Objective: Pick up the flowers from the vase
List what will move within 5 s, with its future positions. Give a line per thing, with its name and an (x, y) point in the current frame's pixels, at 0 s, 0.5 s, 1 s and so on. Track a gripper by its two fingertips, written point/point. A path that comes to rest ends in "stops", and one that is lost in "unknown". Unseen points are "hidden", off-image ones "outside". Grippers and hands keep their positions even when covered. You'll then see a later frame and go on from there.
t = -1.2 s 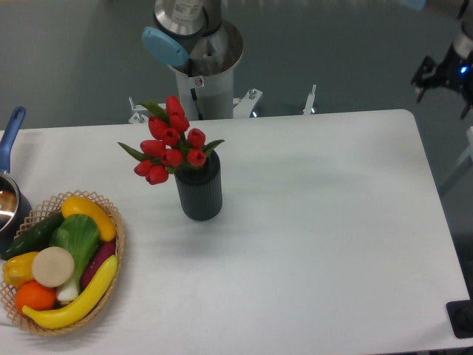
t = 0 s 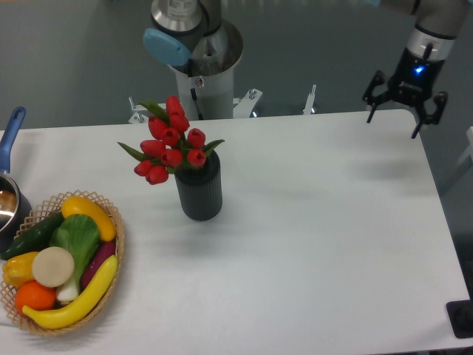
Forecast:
red tulip bouquet: (173, 146) (173, 146) (173, 146) (173, 146) (173, 146) (171, 146) (167, 146) (174, 145) (177, 135) (179, 122) (180, 107)
dark ribbed cylindrical vase: (199, 185) (199, 185) (199, 185) (199, 185) (199, 185) (198, 185) (196, 184) (194, 179) (195, 178) (196, 175) (195, 173)
gripper: (413, 133)/(372, 119) (368, 148)/(327, 132) (295, 149)/(255, 128) (228, 160)/(195, 133) (204, 159)/(174, 130) (197, 165)/(168, 135) (185, 158)/(180, 152) (191, 156)/(186, 151) (193, 144)/(187, 139) (195, 135)/(189, 129) (192, 121)/(183, 115)

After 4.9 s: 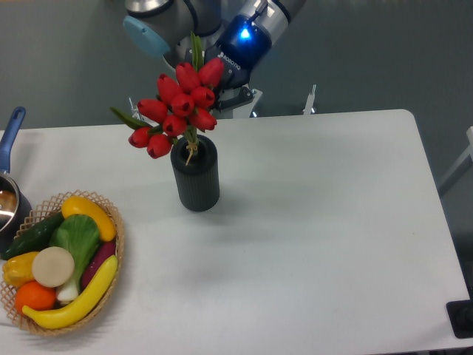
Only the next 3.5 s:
red tulip bouquet: (179, 109) (187, 96) (217, 77) (292, 72) (353, 91) (384, 116) (390, 140) (385, 171)
gripper: (192, 122)/(184, 116) (194, 112)/(185, 105) (220, 97)/(210, 90) (298, 83)/(287, 79) (355, 103)/(345, 101) (391, 112)/(381, 111) (400, 127)/(391, 125) (399, 155)/(390, 152)

